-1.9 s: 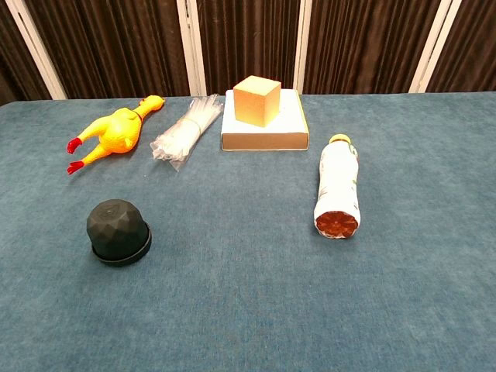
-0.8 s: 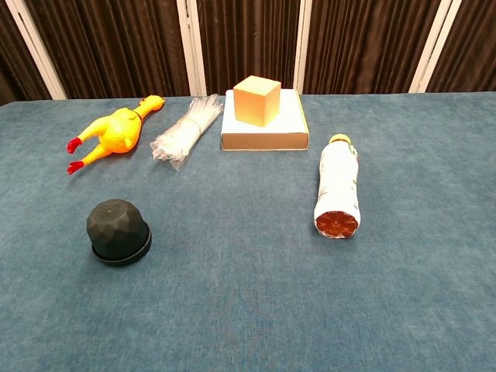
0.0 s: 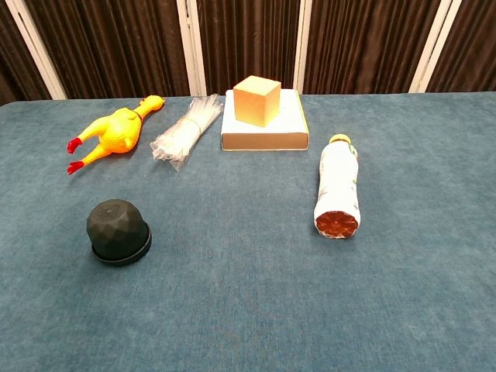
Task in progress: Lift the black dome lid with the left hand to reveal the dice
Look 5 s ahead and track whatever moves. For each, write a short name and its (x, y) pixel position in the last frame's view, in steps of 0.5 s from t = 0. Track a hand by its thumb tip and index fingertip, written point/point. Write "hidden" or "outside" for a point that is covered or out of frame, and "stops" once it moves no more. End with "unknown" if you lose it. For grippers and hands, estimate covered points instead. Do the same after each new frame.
black dome lid: (117, 229) (117, 229) (117, 229) (117, 229) (117, 229) (118, 230) (119, 231) (116, 232) (106, 209) (126, 179) (94, 127)
black round base tray: (122, 241) (122, 241) (122, 241) (122, 241) (122, 241) (123, 242) (123, 243) (121, 243) (111, 220) (132, 192) (101, 143)
left robot hand: outside (54, 251)/(62, 170) (82, 257)/(90, 176) (103, 266)/(110, 186) (116, 271)/(121, 190) (123, 268)/(127, 188) (124, 269)/(129, 191) (122, 268)/(127, 192) (115, 246)/(119, 176) (136, 217)/(129, 148) (101, 169)/(85, 91)

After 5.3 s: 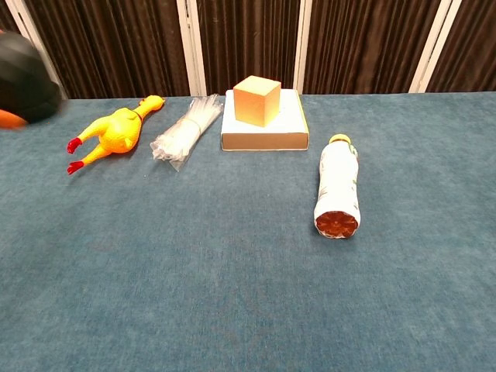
black dome lid: (19, 76) (105, 125) hidden (40, 106) (13, 57) (20, 57) (6, 137) hidden hidden (47, 179) (67, 195)
black round base tray: (29, 95) (113, 141) (5, 75) (48, 120) (18, 64) (27, 65) (12, 154) hidden hidden (55, 191) (74, 207)
left robot hand: (24, 122)/(6, 34) (114, 166)/(101, 88) outside (78, 160)/(60, 77) outside (9, 79)/(2, 42) (2, 175)/(0, 105) outside outside (57, 214)/(42, 150) (77, 227)/(63, 168)

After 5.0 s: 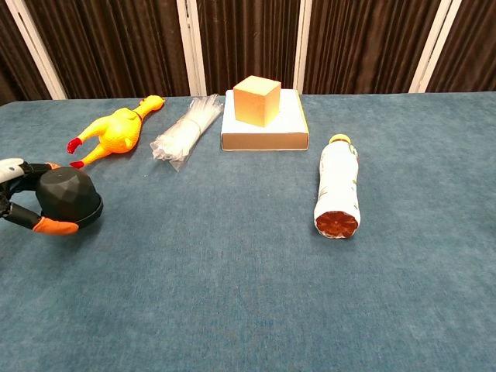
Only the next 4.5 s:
black dome lid: (67, 195) (73, 199) (69, 206) (65, 212) (65, 212) (66, 214) (69, 197) (100, 191) (147, 207) (153, 215)
black round base tray: (74, 207) (78, 211) (74, 218) (72, 223) (72, 223) (73, 224) (71, 223) stops
left robot hand: (77, 227)/(63, 168) (80, 232)/(70, 172) (73, 234)/(75, 178) (63, 228)/(77, 176) (50, 223)/(66, 165) (55, 224)/(70, 169) (58, 206)/(71, 154) (89, 198)/(99, 150) (135, 217)/(144, 162) (136, 232)/(146, 161)

